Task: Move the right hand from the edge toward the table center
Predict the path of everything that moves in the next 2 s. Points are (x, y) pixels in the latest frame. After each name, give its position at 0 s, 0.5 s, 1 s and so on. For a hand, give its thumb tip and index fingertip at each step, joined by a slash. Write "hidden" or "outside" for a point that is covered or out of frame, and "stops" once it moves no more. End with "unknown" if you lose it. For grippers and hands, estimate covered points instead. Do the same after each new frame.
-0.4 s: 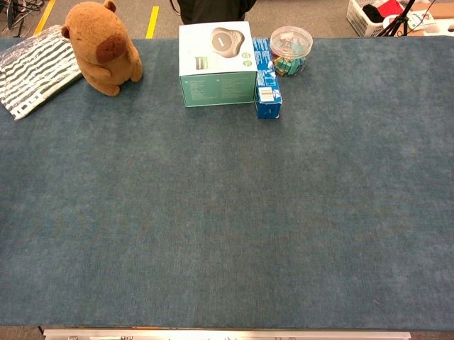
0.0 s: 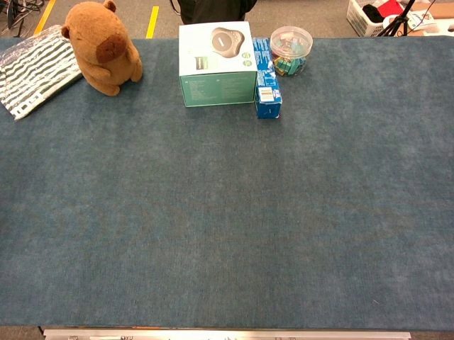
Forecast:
right robot hand: outside (414, 134)/(422, 101) (341, 121)/(405, 111) (328, 100)/(367, 137) (329, 96)/(359, 144)

